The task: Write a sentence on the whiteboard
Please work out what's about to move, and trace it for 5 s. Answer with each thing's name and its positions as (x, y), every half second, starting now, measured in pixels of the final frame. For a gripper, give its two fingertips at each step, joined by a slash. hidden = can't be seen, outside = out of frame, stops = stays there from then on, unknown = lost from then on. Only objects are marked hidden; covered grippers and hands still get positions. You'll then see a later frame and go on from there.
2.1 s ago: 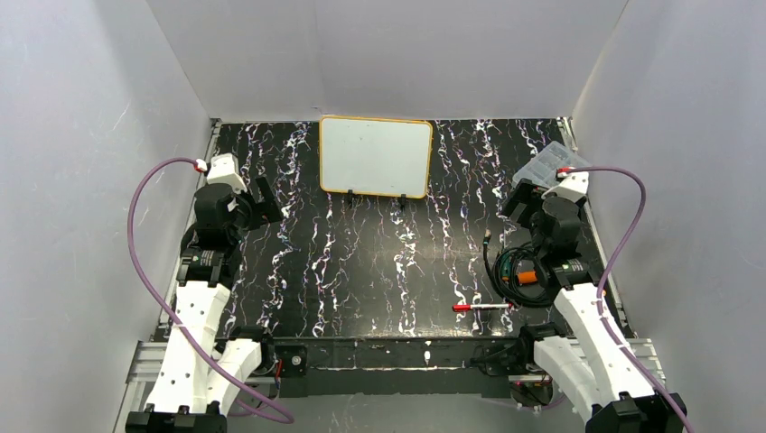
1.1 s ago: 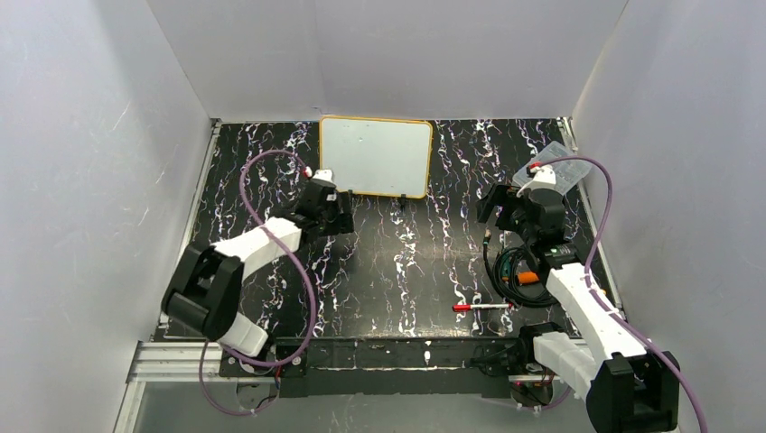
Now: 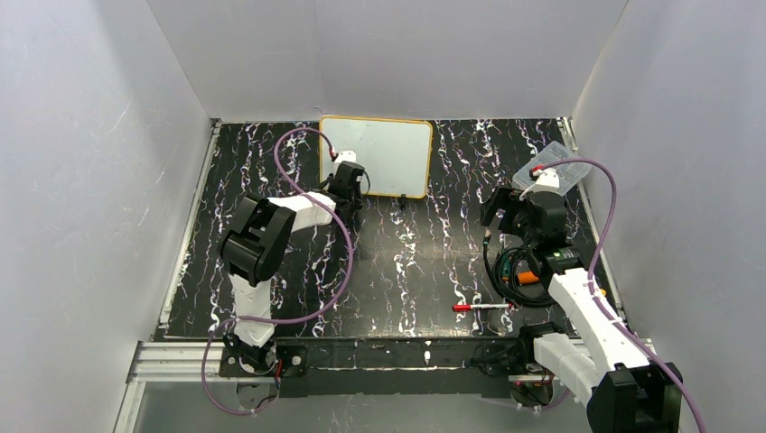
yellow-framed whiteboard: (376, 157) (370, 160) (370, 187) (375, 207) (379, 211) stops
white marker pen: (481, 307) (481, 307) (481, 307) (481, 307) (481, 307) (481, 307) (478, 305) (465, 297) (441, 256) (420, 206) (411, 196)
red marker cap: (461, 307) (461, 307) (461, 307) (461, 307) (461, 307) (461, 308) (459, 308) (457, 310) (433, 272) (410, 229) (400, 222)
robot's left gripper: (344, 199)/(352, 198) (346, 204)/(350, 204) (345, 234)/(349, 234) (353, 257)/(358, 257) (354, 264)/(384, 266) (327, 201)/(364, 208) (305, 203)/(343, 211) (300, 201)/(339, 210) (339, 210)/(369, 219) (397, 235)/(418, 240) (409, 233)/(413, 234)
robot's right gripper: (481, 205)/(513, 211) (482, 206)/(514, 211) (483, 206)/(516, 211) (482, 216)/(512, 225) (478, 255)/(497, 270) (484, 292)/(502, 309) (482, 301)/(496, 313) (469, 292)/(469, 292) (446, 245)/(446, 245) (416, 195)/(416, 195) (410, 192)/(410, 192)

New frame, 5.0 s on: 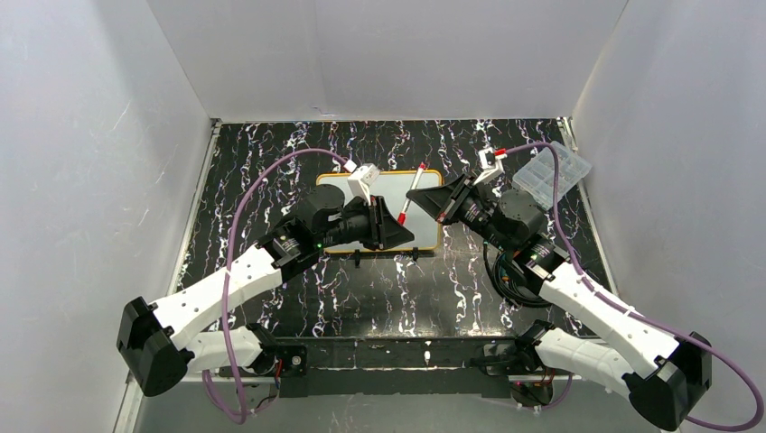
white marker pen: (410, 195) (401, 202) (393, 228) (392, 248) (393, 257) (396, 265) (398, 263) (393, 243) (398, 218) (402, 197) (402, 207)
red marker cap: (400, 221) (386, 225) (374, 245) (372, 261) (372, 269) (374, 275) (376, 272) (374, 242) (377, 211) (379, 185) (377, 194)
robot's left gripper: (410, 233)/(413, 234) (393, 234)/(396, 235) (378, 264)/(380, 267) (373, 278)/(374, 281) (373, 285)/(373, 288) (374, 291)/(375, 294) (376, 293)/(376, 296) (358, 229)/(375, 250) (375, 194)/(385, 201) (382, 178)/(385, 179) (384, 177)/(384, 177)
robot's right gripper: (410, 192)/(410, 192) (403, 204)/(414, 203) (407, 220)/(420, 213) (404, 243)/(409, 238) (404, 253)/(406, 249) (405, 261)/(404, 259) (404, 269)/(405, 268) (406, 244)/(407, 243) (406, 204)/(407, 203) (404, 204)/(404, 202) (400, 211)/(401, 205)

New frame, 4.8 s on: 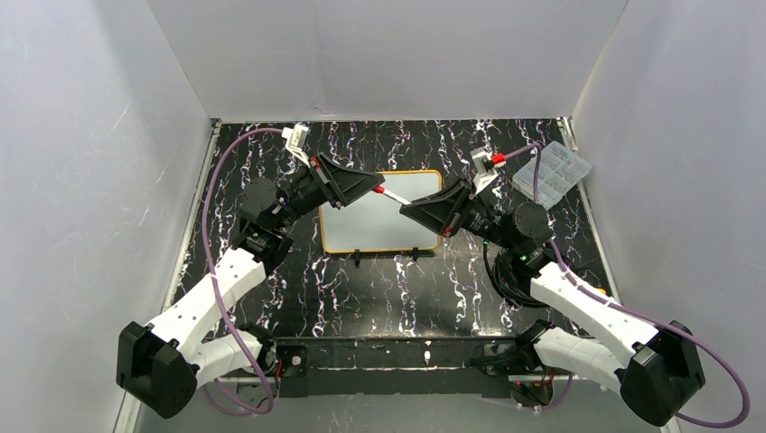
white marker pen: (401, 200) (404, 222) (403, 230) (402, 236) (401, 244) (413, 242) (429, 230) (438, 230) (437, 229) (430, 227) (426, 227)
red marker cap: (376, 188) (381, 206) (381, 211) (375, 207) (360, 193) (313, 210) (297, 254) hidden (310, 274) stops
robot's left gripper: (383, 175)/(383, 175) (389, 192)/(390, 193) (390, 201)/(391, 202) (390, 201)/(390, 202) (368, 183)/(369, 183) (311, 186)/(313, 185) (299, 257)/(302, 256) (293, 275)/(306, 270) (289, 256)/(315, 250) (330, 265)/(354, 263) (349, 265)/(373, 265)
robot's right gripper: (401, 207)/(402, 205) (395, 221)/(398, 213) (393, 232)/(394, 228) (393, 231)/(394, 230) (396, 244)/(396, 244) (409, 248)/(409, 247) (426, 228)/(426, 228) (434, 228)/(434, 228) (435, 228)/(436, 228) (426, 226)/(427, 226) (423, 226)/(423, 226)

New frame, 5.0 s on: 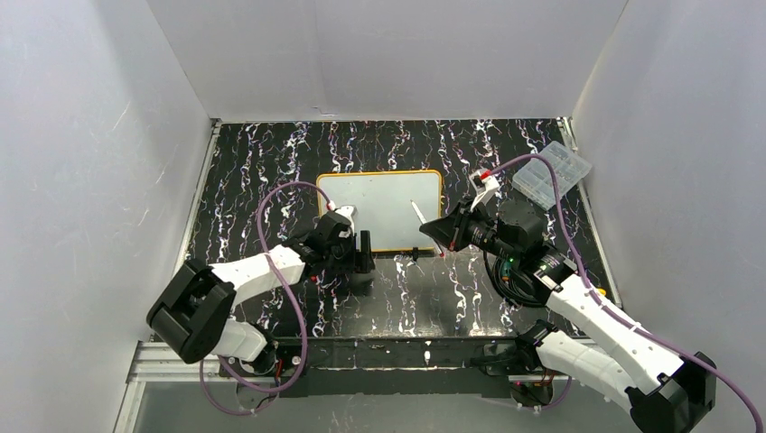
white marker pen: (426, 227) (424, 228) (420, 229) (405, 228) (386, 224) (366, 219) (352, 216) stops
robot's left gripper: (350, 265)/(373, 265) (367, 261)/(390, 264) (361, 259)/(388, 265) (312, 210)/(337, 211) (322, 201)/(332, 200) (325, 199)/(332, 198) stops
robot's right gripper: (423, 226)/(423, 226) (420, 227)/(421, 226) (421, 226)/(421, 226) (393, 229)/(394, 229) (361, 222)/(362, 221) (352, 217)/(352, 217) (349, 214)/(350, 214) (347, 212)/(348, 211) (347, 209)/(347, 209) (347, 213)/(348, 213) (346, 218)/(347, 218)

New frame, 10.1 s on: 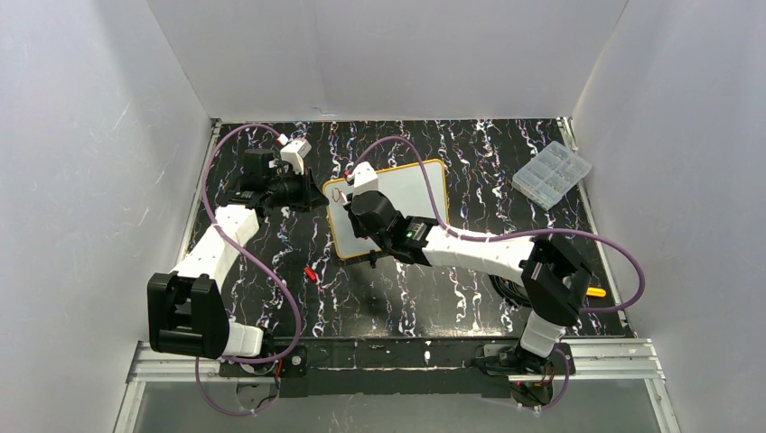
white marker pen: (351, 213) (352, 215) (355, 220) (356, 224) (355, 222) (355, 220) (354, 218) (368, 217) (392, 219) (403, 247) (397, 269)
robot's left gripper: (327, 200)/(329, 200) (327, 200)/(329, 200) (326, 200)/(328, 200) (326, 200)/(328, 200) (326, 200)/(328, 200) (326, 200)/(327, 200) (326, 200)/(327, 200) (325, 200)/(327, 200) (312, 196)/(333, 199) (348, 216)/(364, 241) (378, 246)/(385, 274)
robot's right gripper: (353, 212)/(353, 212) (354, 212)/(355, 212) (355, 217)/(356, 217) (356, 223)/(356, 223) (357, 218)/(357, 218) (356, 215)/(357, 214) (356, 214)/(357, 214) (360, 215)/(360, 215) (385, 217)/(385, 217) (397, 250)/(397, 249) (391, 270)/(391, 270)

